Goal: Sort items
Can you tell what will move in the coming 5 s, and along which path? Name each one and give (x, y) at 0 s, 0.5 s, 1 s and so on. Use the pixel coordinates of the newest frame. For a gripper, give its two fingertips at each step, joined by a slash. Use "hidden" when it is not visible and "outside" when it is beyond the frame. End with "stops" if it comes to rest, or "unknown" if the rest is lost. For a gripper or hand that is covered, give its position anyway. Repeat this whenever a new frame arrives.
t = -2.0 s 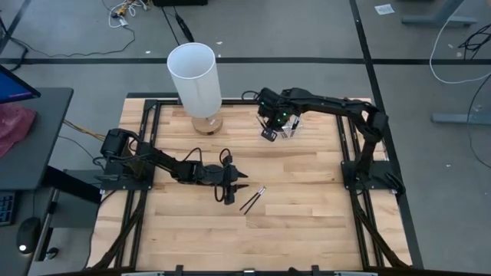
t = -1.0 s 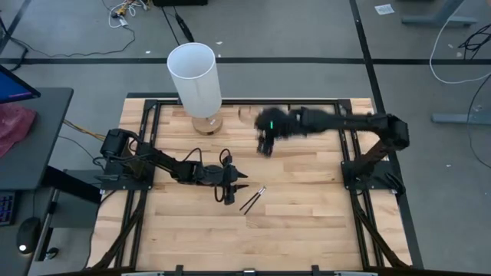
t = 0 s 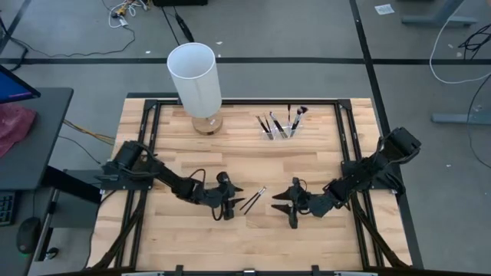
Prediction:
thin black makeup brush: (252, 199) (251, 196) (251, 193) (251, 191) (250, 189) (253, 193) (260, 198) (264, 204) (265, 207) (277, 184) (288, 123)
robot's left gripper: (243, 190)/(244, 198) (252, 191)/(255, 198) (249, 186)/(253, 193) (253, 185)/(254, 188) (253, 187)/(253, 188) (254, 184)/(255, 185) (266, 193)/(266, 194) (271, 204)/(271, 205) (271, 204)/(271, 206) (261, 190)/(262, 199) (258, 187)/(260, 196)
robot's right gripper: (271, 205)/(272, 198) (273, 209)/(273, 200) (275, 212)/(275, 203) (275, 213)/(275, 203) (278, 217)/(277, 207) (277, 205)/(279, 196) (272, 202)/(275, 193) (273, 210)/(274, 202) (274, 208)/(274, 207) (286, 189)/(286, 189) (295, 131)/(295, 131)

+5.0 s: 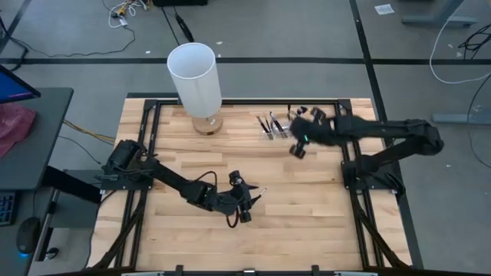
thin black makeup brush: (288, 123) (284, 123) (280, 124) stops
thin black makeup brush: (255, 202) (255, 202) (255, 202) (255, 202) (255, 202) (254, 200) (254, 198) (253, 198) (252, 196) (252, 194) (250, 183)
robot's left gripper: (258, 187)/(260, 196) (258, 186)/(260, 194) (258, 184)/(260, 192) (258, 184)/(260, 192) (257, 189)/(260, 197) (254, 199)/(256, 207) (252, 193)/(255, 199) (251, 196)/(251, 197) (251, 195)/(251, 196) (254, 193)/(254, 194) (258, 189)/(258, 189)
robot's right gripper: (295, 131)/(295, 131) (293, 128)/(293, 128) (286, 127)/(287, 124) (275, 113)/(279, 107) (275, 140)/(277, 134) (284, 209)/(284, 204) (281, 212)/(281, 208) (281, 211)/(281, 208) (282, 212)/(281, 208) (282, 211)/(282, 208) (283, 207)/(284, 199)

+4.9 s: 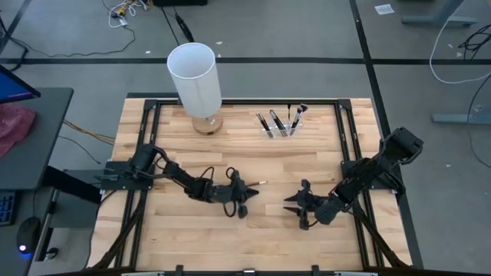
thin black makeup brush: (251, 185) (249, 175) (249, 177) (249, 181) (251, 185) (256, 188) (258, 191) stops
robot's left gripper: (259, 192)/(259, 192) (251, 172)/(254, 179) (249, 175)/(250, 178) (250, 180)/(250, 181) (257, 187)/(257, 188) (264, 189)/(264, 190) (264, 192)/(264, 193) stops
robot's right gripper: (283, 208)/(284, 201) (282, 207)/(283, 198) (282, 207)/(283, 198) (283, 209)/(283, 200) (283, 209)/(283, 200) (277, 202)/(279, 193) (270, 196)/(272, 189) (269, 194)/(269, 194) (269, 198)/(269, 195) stops

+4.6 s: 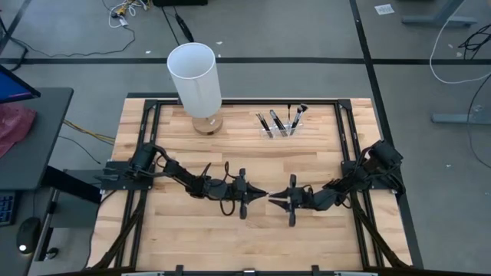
thin black makeup brush: (259, 192) (259, 193) (259, 193) (259, 193) (259, 193) (278, 168) (280, 133) (277, 122) stops
robot's left gripper: (266, 192)/(266, 193) (266, 192)/(266, 193) (266, 193)/(266, 194) (266, 193)/(266, 194) (266, 193)/(266, 194) (262, 185)/(263, 192) stops
robot's right gripper: (268, 200)/(269, 197) (266, 198)/(267, 189) (267, 196)/(268, 192) (267, 199)/(268, 193) (267, 196)/(267, 196) (277, 177)/(277, 177) (278, 122)/(278, 122) (273, 123)/(274, 123) (275, 122)/(275, 122) (270, 122)/(271, 118) (263, 112)/(267, 105)

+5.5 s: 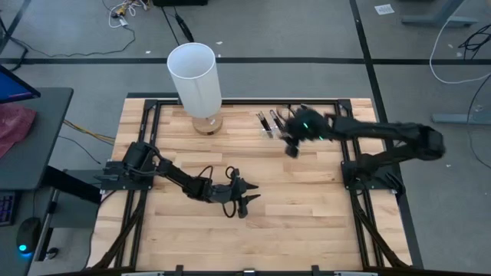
robot's left gripper: (258, 187)/(260, 195) (258, 187)/(260, 195) (258, 185)/(260, 193) (259, 186)/(261, 193) (261, 185)/(262, 193) (227, 163)/(227, 166) (206, 159)/(206, 159) (203, 151)/(203, 151) (196, 150)/(196, 150) (192, 158)/(192, 158) (193, 159)/(193, 159)
robot's right gripper: (278, 137)/(280, 131) (300, 170)/(300, 168) (299, 176)/(299, 175) (302, 169)/(302, 169) (308, 164)/(308, 164) (304, 156)/(304, 156) stops

